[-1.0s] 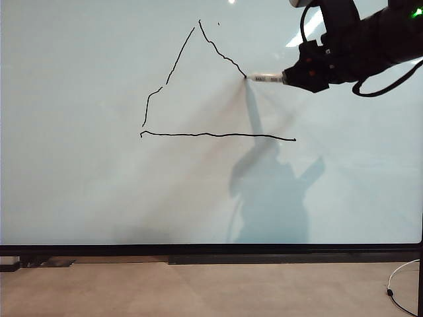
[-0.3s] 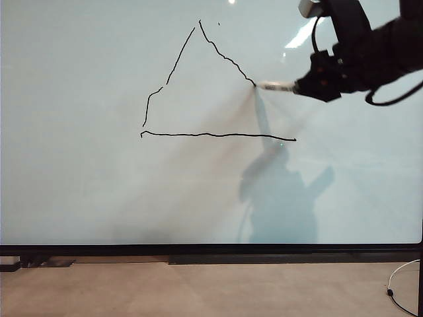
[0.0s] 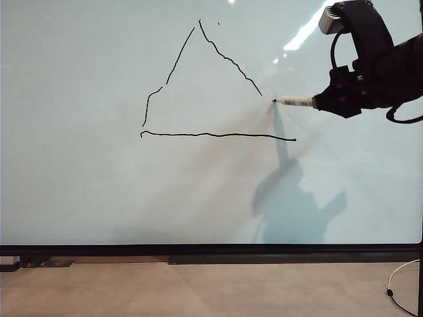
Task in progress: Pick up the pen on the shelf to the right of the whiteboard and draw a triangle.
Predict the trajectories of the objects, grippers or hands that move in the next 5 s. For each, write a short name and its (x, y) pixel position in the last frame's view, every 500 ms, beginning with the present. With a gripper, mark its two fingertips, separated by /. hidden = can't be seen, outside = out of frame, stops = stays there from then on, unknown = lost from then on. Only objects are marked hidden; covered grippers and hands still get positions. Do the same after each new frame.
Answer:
white marker pen: (297, 102) (313, 113) (313, 121) (325, 133) (340, 134) (362, 98) (408, 84) hidden hidden hidden hidden
robot's right gripper: (313, 104)/(317, 103) (328, 115)/(332, 114) (325, 124)/(329, 123) (336, 139)/(340, 138) (351, 146)/(355, 145) (376, 107)/(381, 107) outside outside outside outside outside

